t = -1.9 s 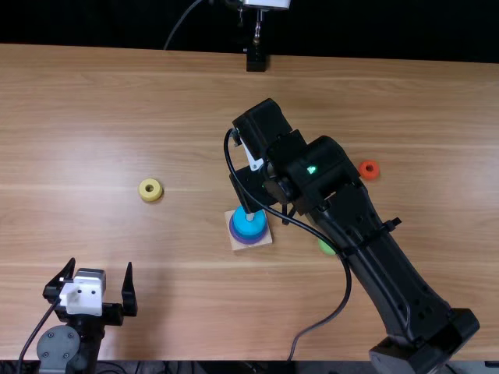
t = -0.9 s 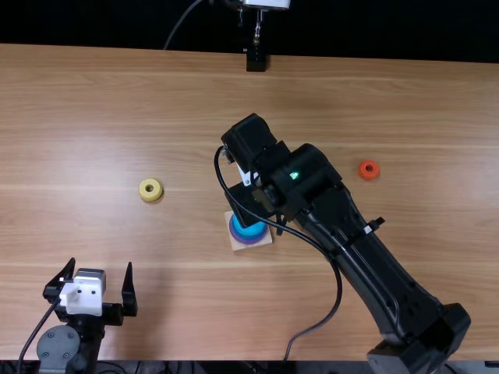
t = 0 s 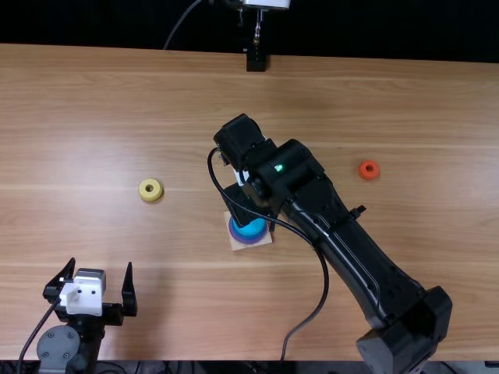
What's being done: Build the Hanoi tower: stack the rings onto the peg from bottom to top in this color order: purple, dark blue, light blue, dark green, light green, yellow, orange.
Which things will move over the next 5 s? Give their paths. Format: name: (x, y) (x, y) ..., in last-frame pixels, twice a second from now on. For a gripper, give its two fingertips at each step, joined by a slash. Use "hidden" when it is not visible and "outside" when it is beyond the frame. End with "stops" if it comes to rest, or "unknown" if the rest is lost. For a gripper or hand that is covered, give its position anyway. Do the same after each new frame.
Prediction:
robot's right gripper: (235, 208)/(263, 193) (229, 209)/(268, 188) (237, 180)/(286, 158) (313, 184)/(367, 182) (328, 247)/(377, 250) (323, 256)/(371, 255) (313, 237)/(359, 235) (310, 239)/(354, 237) (306, 240)/(349, 236) (306, 241)/(333, 239) (304, 242)/(329, 240)

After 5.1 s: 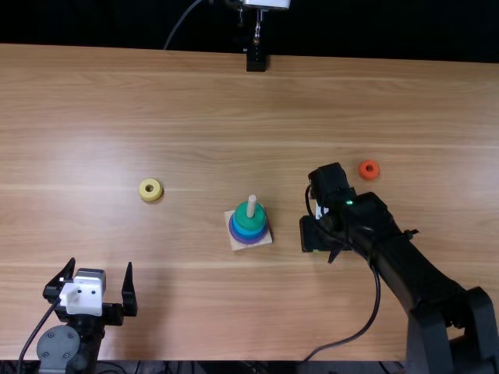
light green ring: (321, 240) hidden hidden hidden hidden hidden hidden (250, 212) stops
robot's right gripper: (303, 237)/(327, 235) (285, 212)/(312, 207) (259, 194)/(288, 185) (239, 197)/(267, 187) (237, 194)/(265, 184) (236, 197)/(263, 187) (235, 198)/(263, 189) (229, 212)/(269, 196) (266, 164)/(317, 154) (379, 173)/(441, 173) (396, 235)/(455, 239)

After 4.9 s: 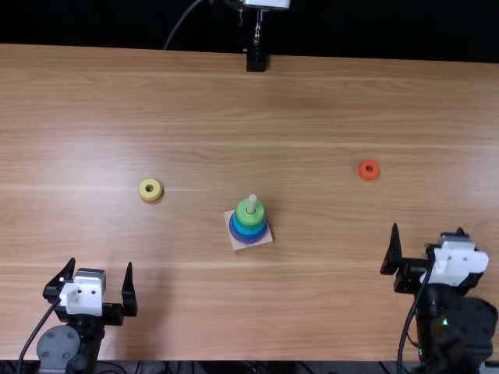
robot's left gripper: (78, 260)/(131, 265) (78, 260)/(131, 265) (78, 260)/(131, 265) (78, 260)/(131, 265) (78, 260)/(131, 265) (78, 260)/(131, 265) (78, 259)/(131, 264) (43, 237)/(108, 241) (41, 122)/(111, 130) (93, 165)/(143, 170) (125, 189)/(169, 197)
robot's right gripper: (396, 223)/(458, 226) (386, 250)/(443, 255) (376, 259)/(429, 262) stops

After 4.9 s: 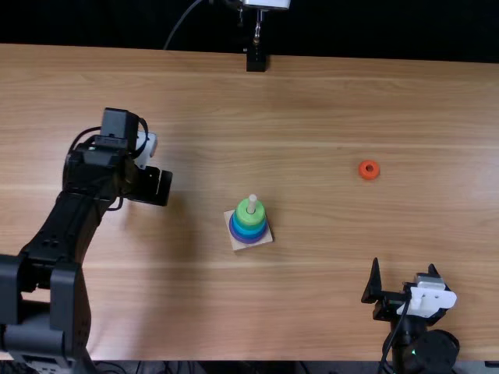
robot's left gripper: (119, 183)/(164, 191) (129, 188)/(172, 196) (130, 187)/(172, 195) (138, 185)/(160, 189) (130, 179)/(155, 184) (149, 181)/(176, 189) (200, 183)/(228, 193) (226, 182)/(253, 192) (242, 185)/(268, 196) (242, 186)/(268, 196) (239, 192)/(265, 203)

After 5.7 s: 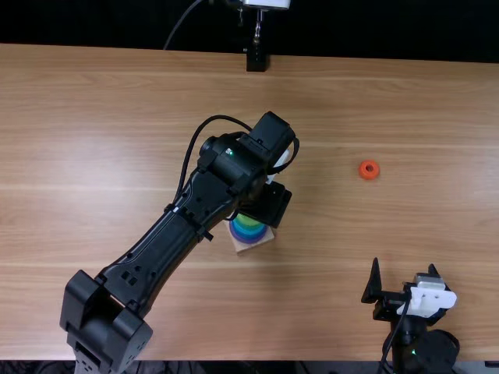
robot's left gripper: (241, 200)/(277, 214) (240, 201)/(283, 217) (220, 186)/(268, 200) (174, 124)/(230, 134) (71, 145)/(132, 144) (63, 225)/(119, 225) (82, 251)/(132, 253) (86, 255)/(135, 256) (87, 257)/(139, 266) stops

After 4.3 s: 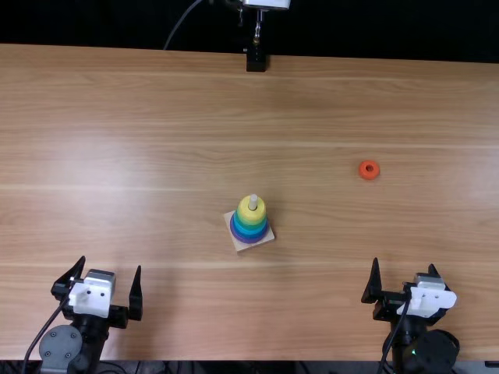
robot's right gripper: (376, 259)/(429, 264) (376, 259)/(429, 264) (377, 258)/(430, 263) (440, 229)/outside (398, 193)/(455, 197) (375, 165)/(424, 169) (362, 162)/(406, 171) (351, 161)/(393, 170) (350, 158)/(390, 166) (353, 162)/(385, 168) (358, 165)/(377, 169)

